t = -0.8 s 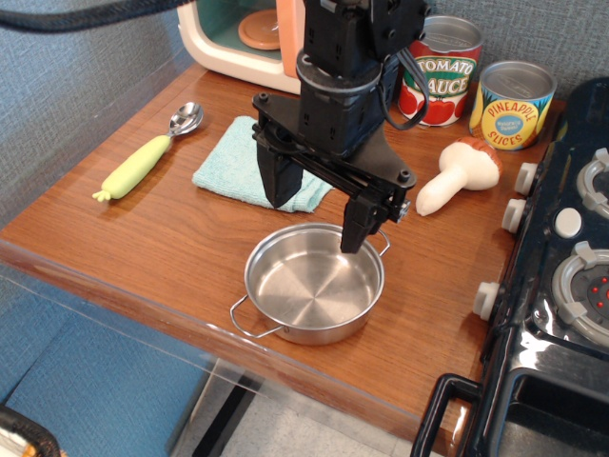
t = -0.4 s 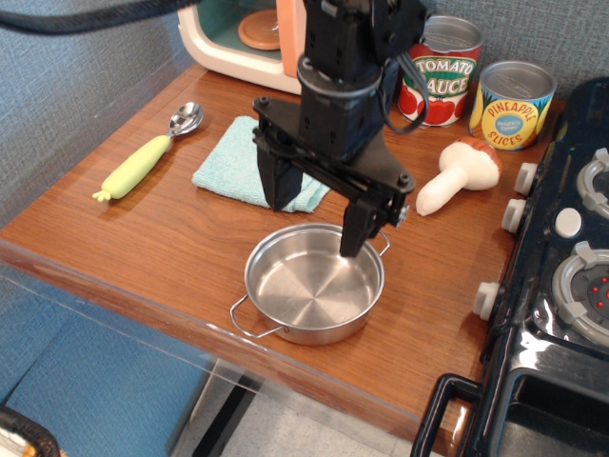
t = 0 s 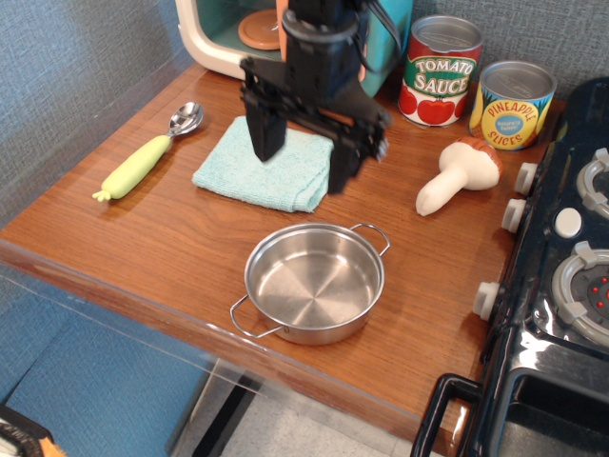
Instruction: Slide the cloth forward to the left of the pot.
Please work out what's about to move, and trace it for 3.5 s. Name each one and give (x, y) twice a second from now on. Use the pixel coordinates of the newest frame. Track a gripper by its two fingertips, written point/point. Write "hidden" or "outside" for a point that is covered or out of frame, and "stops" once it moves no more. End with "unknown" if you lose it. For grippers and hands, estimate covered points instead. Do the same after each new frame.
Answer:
light blue cloth: (271, 166) (271, 166) (271, 166) (271, 166) (234, 195) (214, 215) (195, 235) (179, 250)
black robot gripper: (265, 160)/(335, 193) (254, 153)/(315, 176) (251, 153)/(304, 169) (253, 158)/(303, 176) (216, 185)/(264, 206) (202, 184)/(253, 208) (188, 183)/(242, 211) (177, 183)/(233, 213)

